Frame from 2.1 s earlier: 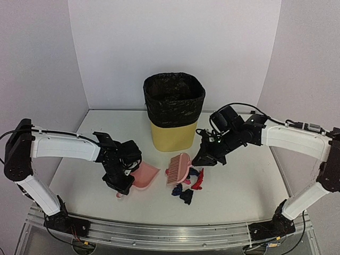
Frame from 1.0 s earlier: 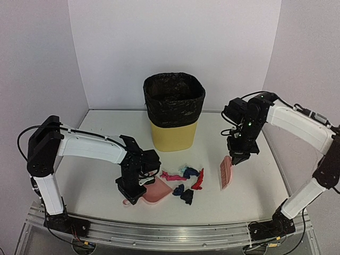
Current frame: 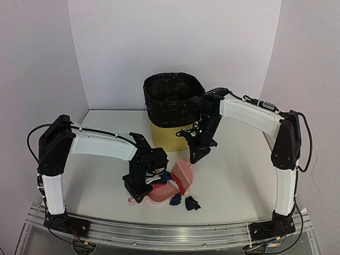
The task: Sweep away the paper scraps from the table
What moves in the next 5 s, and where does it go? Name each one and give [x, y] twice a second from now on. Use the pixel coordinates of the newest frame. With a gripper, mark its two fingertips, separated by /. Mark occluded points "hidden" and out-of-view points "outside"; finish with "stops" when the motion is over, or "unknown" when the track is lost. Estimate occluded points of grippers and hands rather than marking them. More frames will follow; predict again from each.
pink dustpan: [158, 189] [159, 189] [161, 186] [161, 176] [145, 160] [140, 124] [142, 99] [149, 78] [155, 57] [162, 54] [165, 53]
pink hand brush: [184, 173] [176, 168] [178, 164] [182, 149] [214, 141] [231, 143] [229, 148] [227, 152] [225, 156] [224, 158] [223, 159]
red paper scrap: [178, 184] [167, 194] [169, 191] [169, 181] [155, 162] [148, 126] [150, 105] [156, 91] [162, 77] hidden hidden
magenta paper scrap: [159, 185] [158, 188] [160, 189] [158, 182] [142, 166] [134, 132] [138, 108] [145, 89] [153, 71] hidden hidden
light blue paper scrap: [161, 173] hidden [156, 182] [155, 175] [139, 161] [131, 127] hidden hidden hidden hidden hidden
large navy paper scrap: [165, 177] [159, 180] [162, 179] [161, 171] [144, 155] [137, 119] [141, 96] [150, 79] [159, 61] hidden hidden
robot's left gripper: [135, 198]/[139, 202] [137, 198]/[141, 202] [141, 196]/[144, 200] [140, 189]/[144, 193] [126, 179]/[132, 181] [121, 149]/[127, 151] [133, 97]/[138, 98] [138, 83]/[144, 85] [137, 77]/[142, 80] [139, 72]/[142, 76] [144, 68]/[148, 72]
robot's right gripper: [193, 162]/[194, 162] [185, 158]/[185, 158] [184, 160]/[184, 160] [193, 141]/[194, 141] [226, 138]/[227, 138] [237, 145]/[237, 145] [234, 151]/[235, 151] [233, 155]/[233, 155] [231, 157]/[232, 157] stops

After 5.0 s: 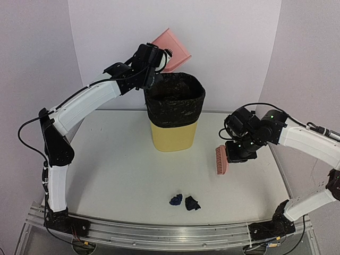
pink dustpan: [168, 53] [131, 61] [130, 138] [138, 180] [149, 210] [151, 210] [154, 209] [154, 209] [156, 206] [159, 201] [163, 196]
pink hand brush: [224, 159] [220, 163] [219, 171] [227, 184] [223, 194] [210, 194] [190, 191] [173, 191] [169, 190] [171, 181] [187, 156]
small navy paper scrap: [176, 200] [176, 200] [176, 200] [176, 200] [176, 200] [173, 199] [167, 198] hidden hidden [167, 198] [169, 192]
black paper scrap: [192, 203] [192, 203] [192, 203] [192, 203] [192, 203] [186, 201] [176, 198] [161, 202] [155, 203] [156, 200] [158, 195]
robot's left gripper: [144, 68]/[148, 73] [117, 89]/[123, 91] [109, 168]/[114, 170] [117, 198]/[121, 202] [122, 218]/[125, 223] [124, 218]/[126, 223] [127, 216]/[130, 221] [128, 216]/[130, 221] [131, 213]/[133, 218] [133, 208]/[136, 213] [135, 205]/[138, 209]
robot's right gripper: [229, 159]/[230, 159] [226, 162]/[227, 162] [225, 167]/[226, 167] [234, 179]/[235, 179] [232, 184]/[233, 185] [220, 185]/[220, 185] [197, 180]/[198, 180] [184, 180]/[184, 180] [180, 179]/[180, 179] [183, 172]/[183, 172] [199, 152]/[199, 152]

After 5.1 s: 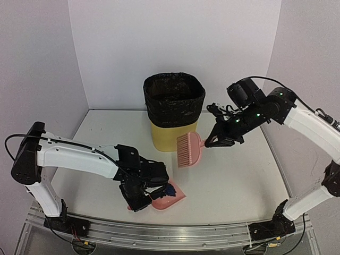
pink dustpan: [164, 194] [180, 163] [180, 111] [172, 76] [167, 62] [166, 58] [172, 60] [148, 62] [116, 119] [135, 162] [158, 179]
pink hand brush: [191, 148] [224, 143] [232, 152] [234, 156] [236, 157] [237, 157] [238, 157] stops
small navy paper scrap: [169, 190] [184, 166] [184, 116] [177, 84] hidden hidden hidden hidden hidden hidden hidden
black paper scrap: [158, 193] [171, 169] [173, 121] [166, 86] [164, 76] [166, 76] hidden hidden hidden hidden hidden
robot's left gripper: [136, 203]/[140, 208] [150, 184]/[155, 189] [157, 137]/[163, 141] [155, 101]/[160, 104] [146, 84]/[152, 86] [144, 76]/[149, 80] [148, 74]/[151, 78] [128, 73]/[134, 75] [107, 152]/[112, 152] [123, 185]/[128, 185] [148, 195]/[153, 196]
robot's right gripper: [206, 145]/[207, 145] [232, 143]/[233, 143] [238, 153]/[239, 153] [241, 157]/[241, 157] [243, 158]/[243, 158] [243, 159]/[244, 159] [244, 159]/[244, 159] [245, 158]/[246, 158] [245, 158]/[245, 158] stops

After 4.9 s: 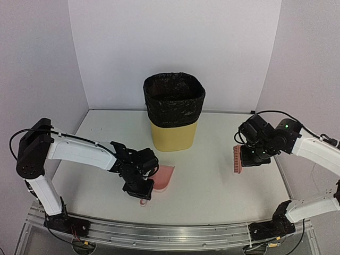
pink hand brush: [240, 158] [240, 160] [227, 163] [195, 166] [162, 168] [161, 171] [162, 172] [160, 175] [160, 177] stops
robot's left gripper: [144, 197]/[149, 198] [150, 195]/[157, 196] [145, 188]/[167, 192] [112, 166]/[135, 165] [94, 175]/[115, 169] [92, 175]/[114, 169] [91, 176]/[113, 170] stops
robot's right gripper: [245, 160]/[246, 160] [245, 162]/[245, 162] [242, 164]/[243, 164] [195, 163]/[196, 162] [170, 167]/[170, 166] [168, 165]/[168, 164] [169, 171]/[169, 171] [168, 177]/[168, 176] [165, 185]/[165, 180] [165, 192]/[165, 182] [162, 199]/[163, 183]

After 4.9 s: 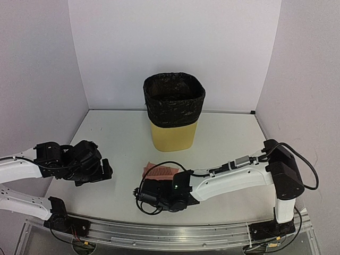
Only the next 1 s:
robot's left gripper: [89, 177]/[111, 171] [90, 177]/[113, 171] [97, 169]/[117, 161]
robot's right gripper: [164, 197]/[164, 185] [158, 195]/[163, 171] [211, 148]/[230, 145]

